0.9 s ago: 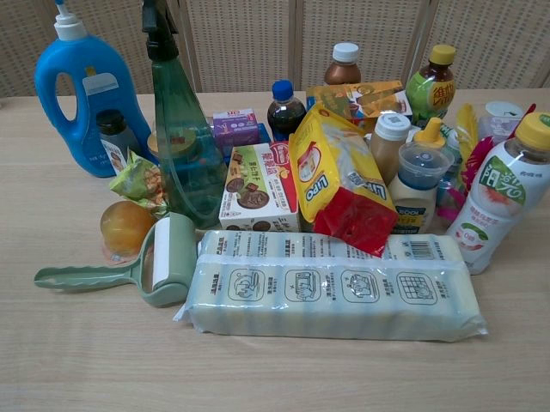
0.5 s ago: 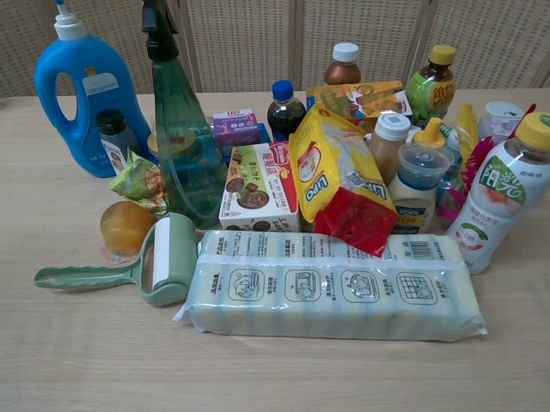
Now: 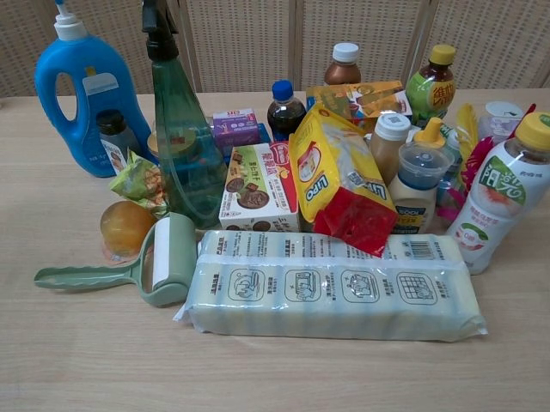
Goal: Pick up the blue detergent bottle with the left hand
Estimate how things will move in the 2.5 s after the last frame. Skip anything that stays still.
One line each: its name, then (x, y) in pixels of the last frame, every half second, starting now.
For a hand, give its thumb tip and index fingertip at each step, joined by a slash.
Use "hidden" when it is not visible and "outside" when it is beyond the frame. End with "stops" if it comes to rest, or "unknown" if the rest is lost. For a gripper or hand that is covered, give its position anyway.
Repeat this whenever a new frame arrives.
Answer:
blue detergent bottle: (93, 104) (93, 104) (93, 104) (75, 113) (30, 83) hidden
small dark bottle with black cap: (123, 148) (123, 148) (123, 148) (110, 167) (93, 181) (87, 182)
five-fingered robot hand: outside (12, 100)/(3, 61) (45, 95)/(27, 59) (58, 88)/(39, 62) outside outside

